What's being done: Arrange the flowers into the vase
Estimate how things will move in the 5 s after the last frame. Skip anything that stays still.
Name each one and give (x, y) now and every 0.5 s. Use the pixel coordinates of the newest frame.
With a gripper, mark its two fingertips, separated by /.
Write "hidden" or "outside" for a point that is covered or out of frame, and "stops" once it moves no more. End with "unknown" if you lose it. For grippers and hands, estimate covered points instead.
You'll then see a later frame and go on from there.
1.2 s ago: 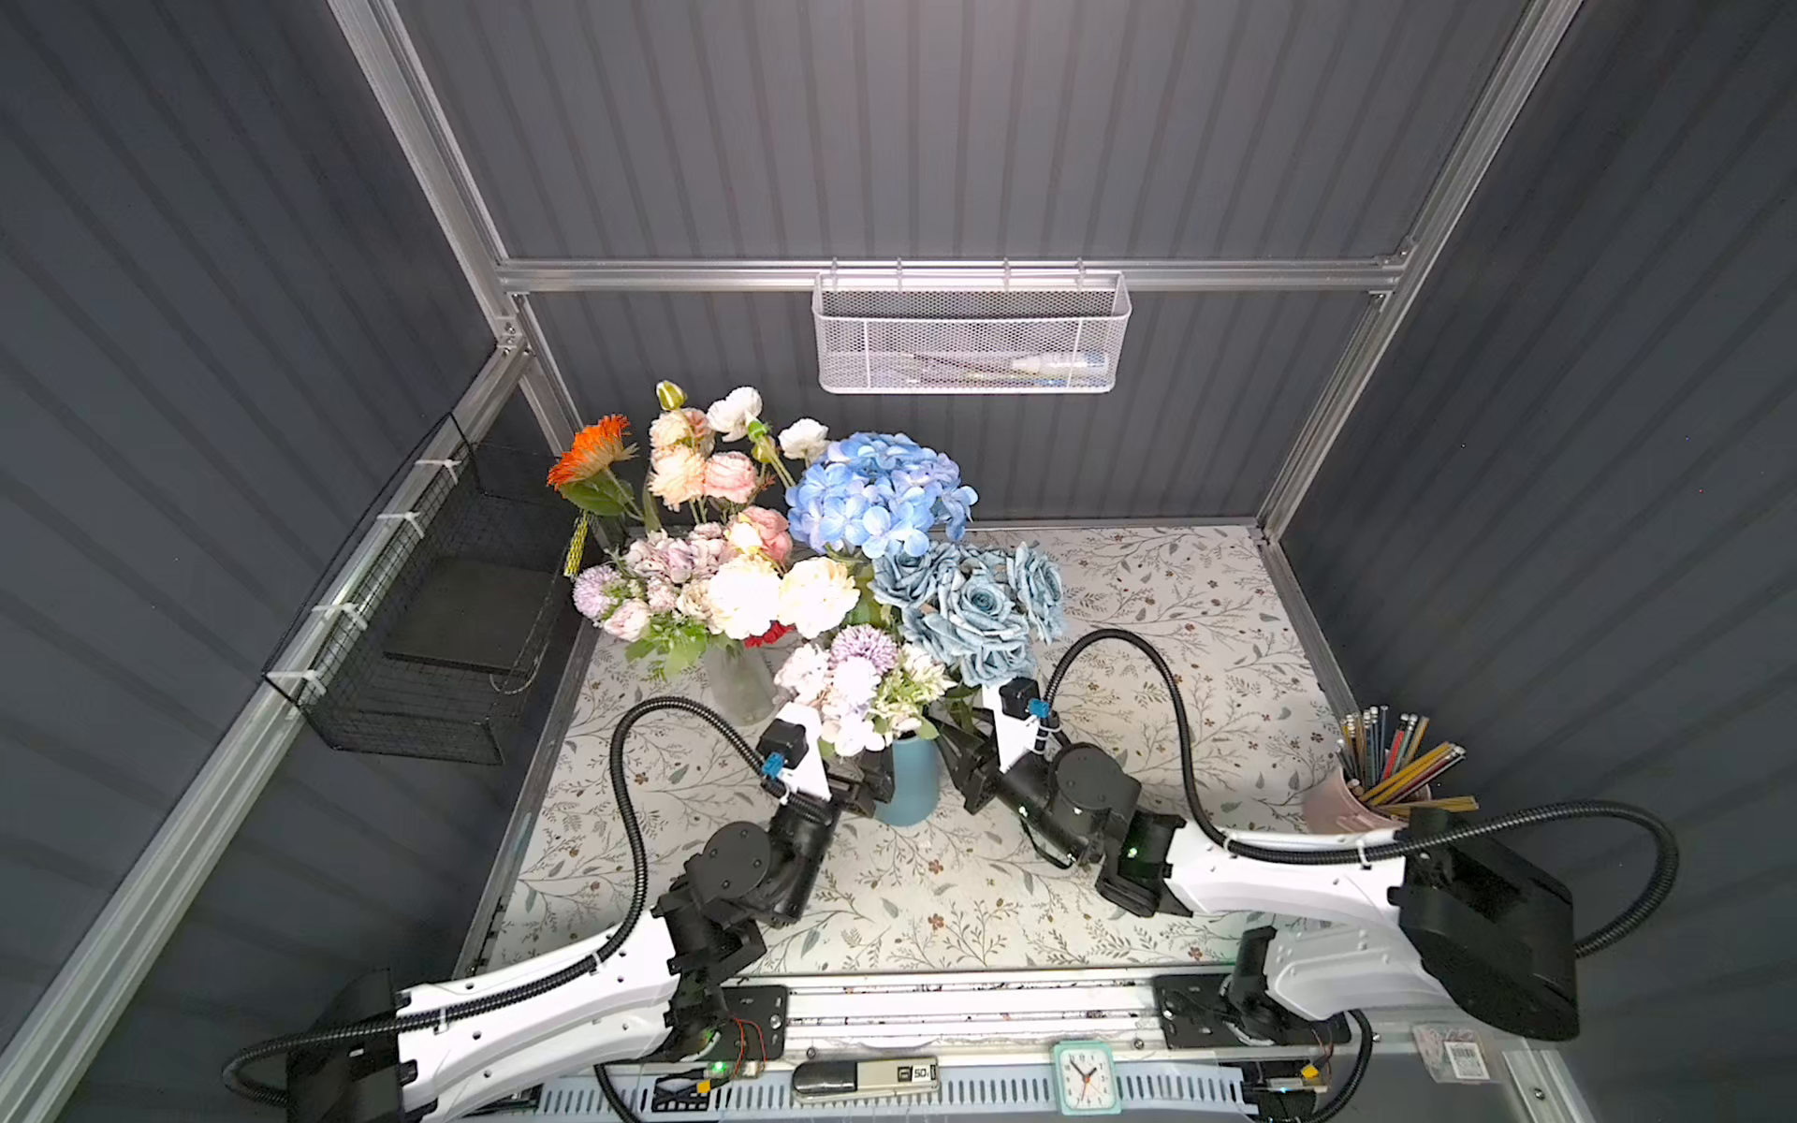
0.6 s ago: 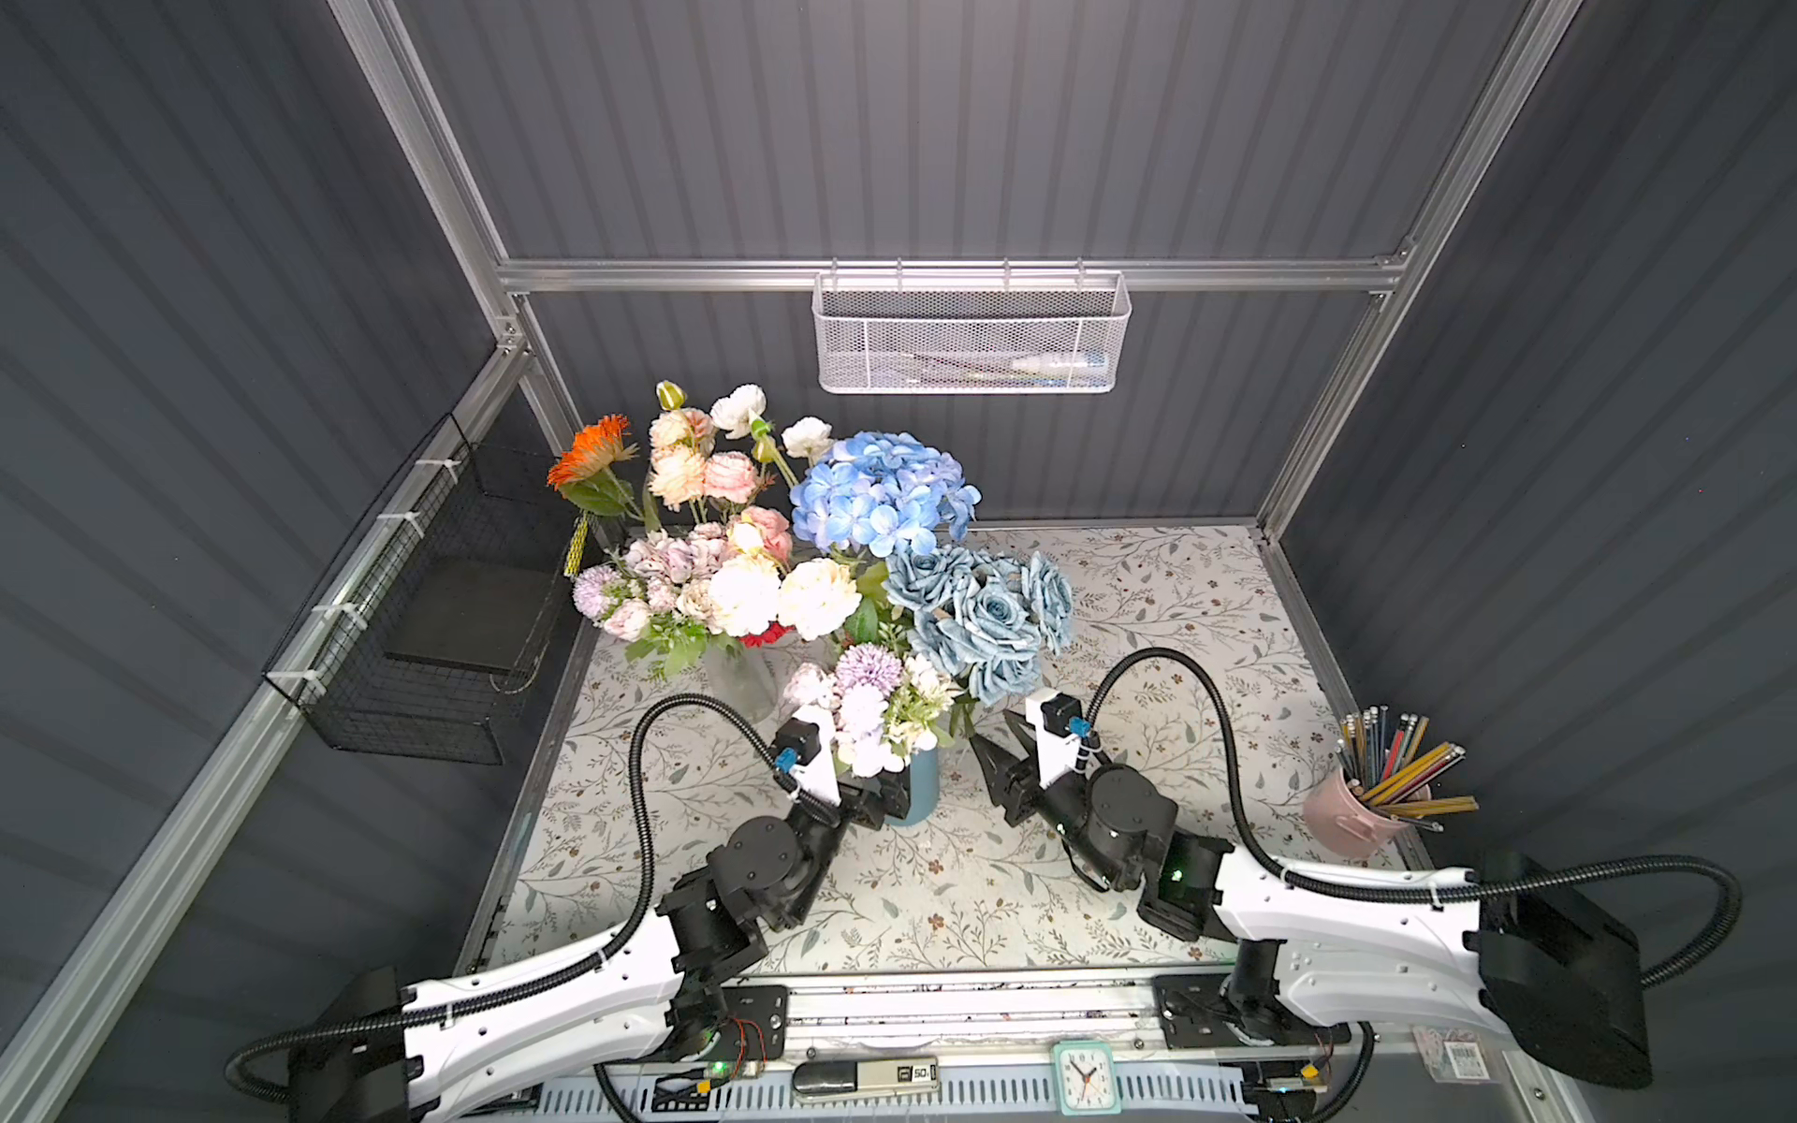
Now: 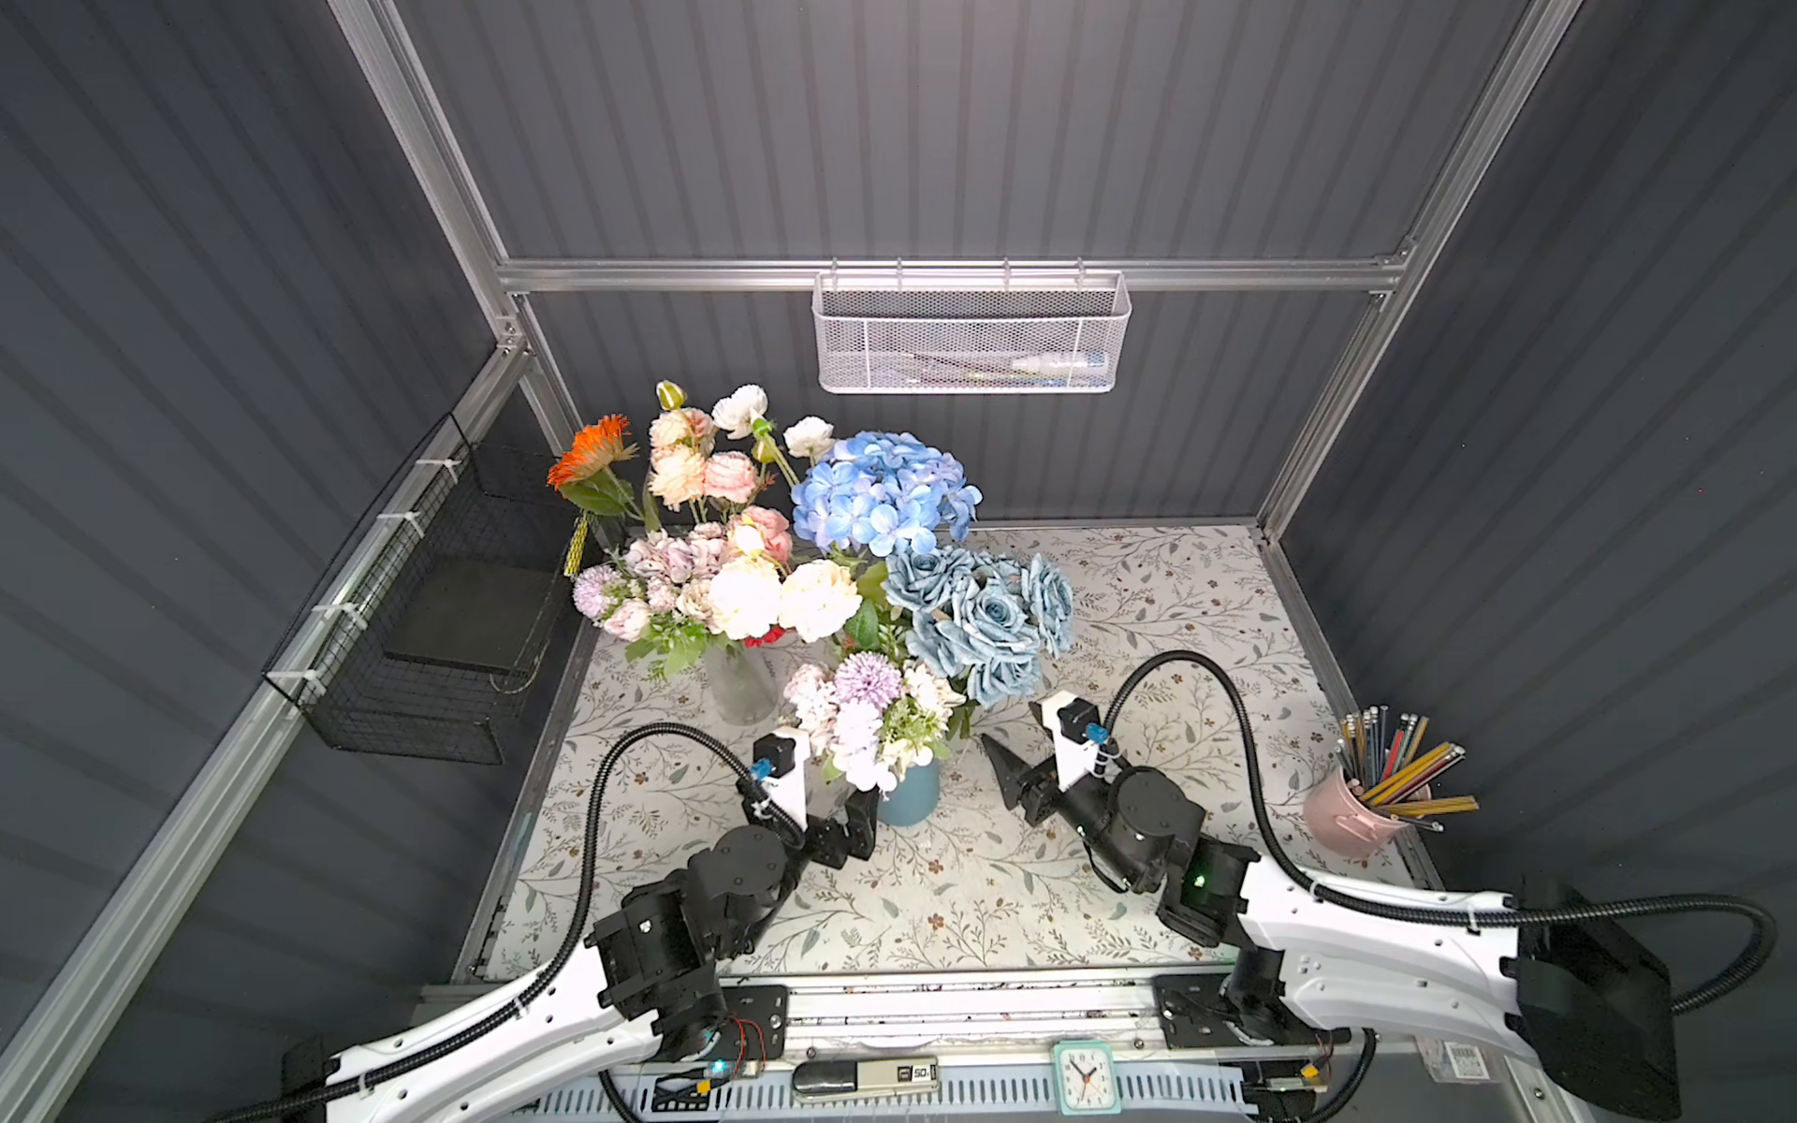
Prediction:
blue ceramic vase: (901, 778) (901, 778) (899, 778) (901, 775) (913, 766) (983, 710) (997, 705) stops
robot's left gripper: (804, 752)/(879, 772) (717, 778)/(793, 768) (721, 761)/(803, 751) (723, 755)/(806, 745) (723, 753)/(806, 742) (709, 760)/(792, 745) (695, 763)/(781, 747) (703, 745)/(789, 733) (716, 711)/(792, 699) (695, 715)/(767, 699) (681, 709)/(752, 699)
robot's right gripper: (984, 736)/(1030, 706) (906, 799)/(955, 737) (866, 761)/(921, 707) (863, 736)/(911, 698) (877, 726)/(927, 687) (951, 661)/(1005, 636) (959, 660)/(1024, 633) (996, 698)/(1060, 670) (1092, 662)/(1167, 656) (1192, 683)/(1266, 700) (1173, 675)/(1243, 686)

